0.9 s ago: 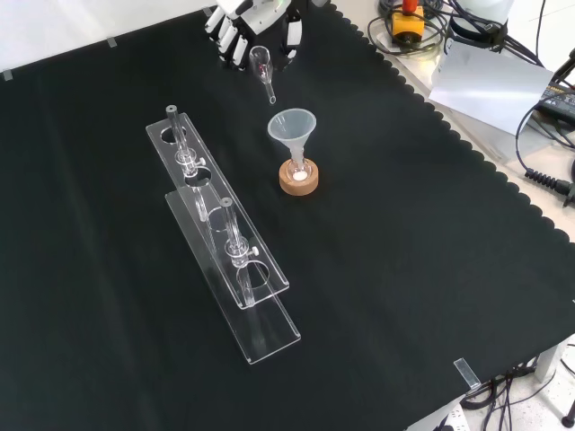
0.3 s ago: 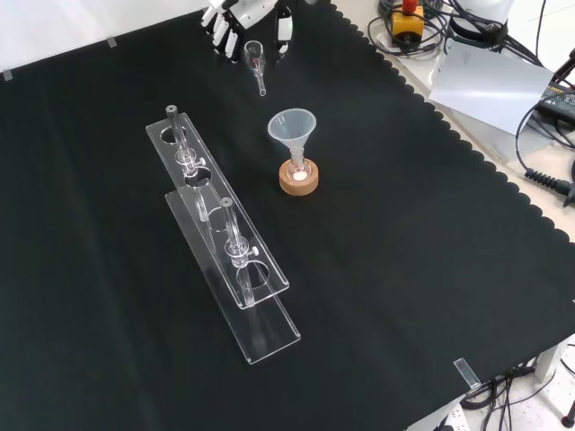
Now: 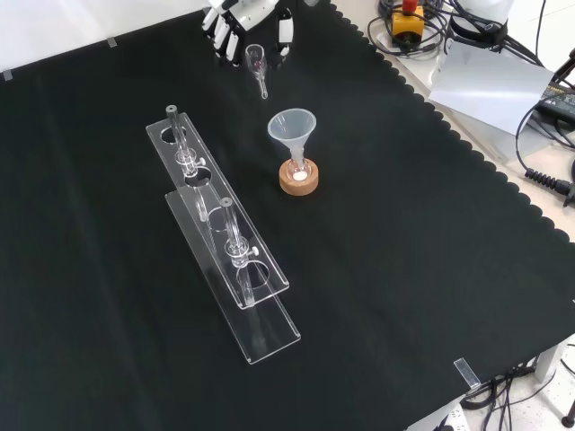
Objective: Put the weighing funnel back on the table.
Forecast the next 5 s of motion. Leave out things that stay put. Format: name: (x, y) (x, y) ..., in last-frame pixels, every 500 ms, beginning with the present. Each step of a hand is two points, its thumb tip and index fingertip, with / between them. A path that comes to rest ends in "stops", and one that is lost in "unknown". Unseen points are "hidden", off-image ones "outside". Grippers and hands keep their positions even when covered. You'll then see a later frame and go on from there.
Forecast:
glass weighing funnel: (258, 67) (262, 84) (242, 77) (232, 78) (228, 86) (228, 102) (227, 112) (228, 120) (229, 129) (229, 133) (229, 136)
five-fingered robot hand: (274, 66)/(239, 66) (280, 80)/(243, 82) (259, 75)/(223, 73) (249, 77)/(212, 73) (245, 85)/(209, 82) (244, 100)/(209, 97) (243, 111)/(208, 110) (243, 119)/(209, 118) (244, 128)/(211, 127) (244, 132)/(211, 130) (244, 135)/(211, 134)

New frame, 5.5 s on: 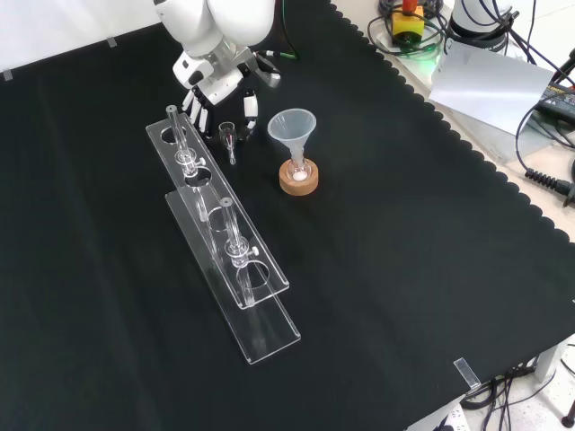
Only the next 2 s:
five-fingered robot hand: (243, 138)/(210, 137) (240, 138)/(207, 135) (244, 132)/(201, 131) (245, 119)/(194, 118) (246, 99)/(192, 96)

